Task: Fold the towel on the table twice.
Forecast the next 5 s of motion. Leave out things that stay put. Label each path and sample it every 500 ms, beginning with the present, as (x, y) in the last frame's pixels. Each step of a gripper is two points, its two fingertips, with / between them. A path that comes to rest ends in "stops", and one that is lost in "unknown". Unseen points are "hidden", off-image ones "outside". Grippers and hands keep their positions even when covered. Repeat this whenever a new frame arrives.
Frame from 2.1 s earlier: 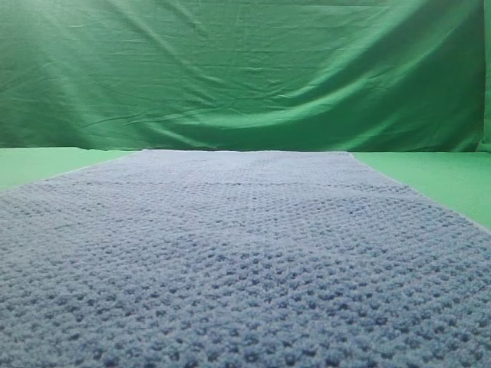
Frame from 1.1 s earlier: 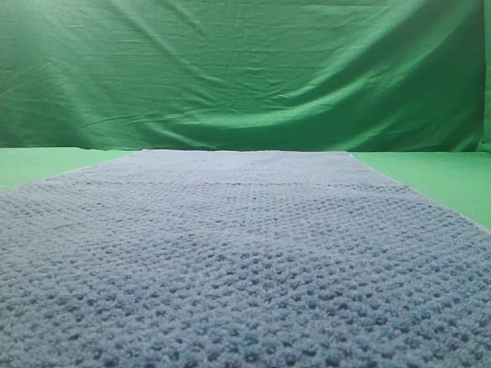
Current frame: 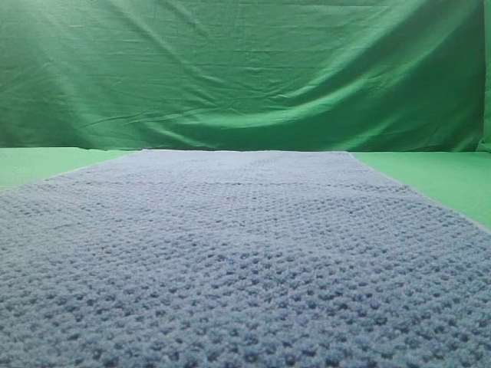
left gripper: outside outside outside outside outside outside (4, 175)/(79, 175) (5, 180)/(78, 182) (7, 182)/(75, 185) (30, 185)/(60, 186) (49, 184)/(61, 186)
right gripper: outside outside outside outside outside outside (333, 188)/(419, 187) (332, 189)/(417, 189) (339, 191)/(412, 190) (354, 189)/(382, 184) (355, 189)/(368, 186)

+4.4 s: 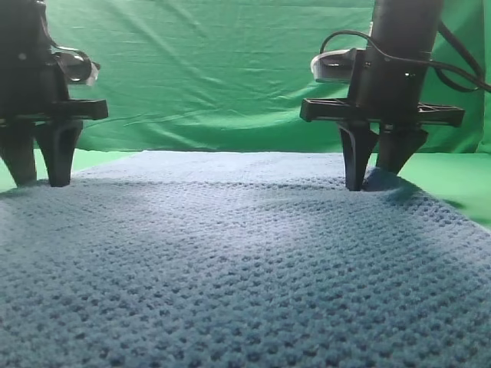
blue textured towel: (245, 257) (245, 257) (245, 251) (245, 158) (244, 84) (246, 79) (238, 85) (240, 87) (242, 93) (242, 105) (245, 152)
left gripper: (28, 185)/(60, 186) (47, 184)/(61, 186) (69, 172)/(80, 174) outside outside outside outside outside outside outside outside
right gripper: (354, 189)/(384, 183) (355, 189)/(370, 186) (378, 164)/(389, 161) (360, 40)/(369, 37) outside outside outside outside outside outside outside

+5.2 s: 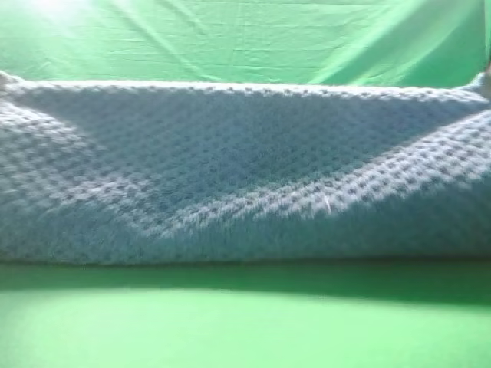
blue textured towel: (245, 172) (247, 180) (245, 180) (245, 187) stops
left gripper: outside (74, 129)/(85, 127) (81, 123)/(93, 120) (60, 137)/(105, 127) outside outside outside outside outside outside outside
right gripper: outside (395, 114)/(406, 112) (387, 135)/(397, 132) (362, 126)/(414, 125) outside outside outside outside outside outside outside

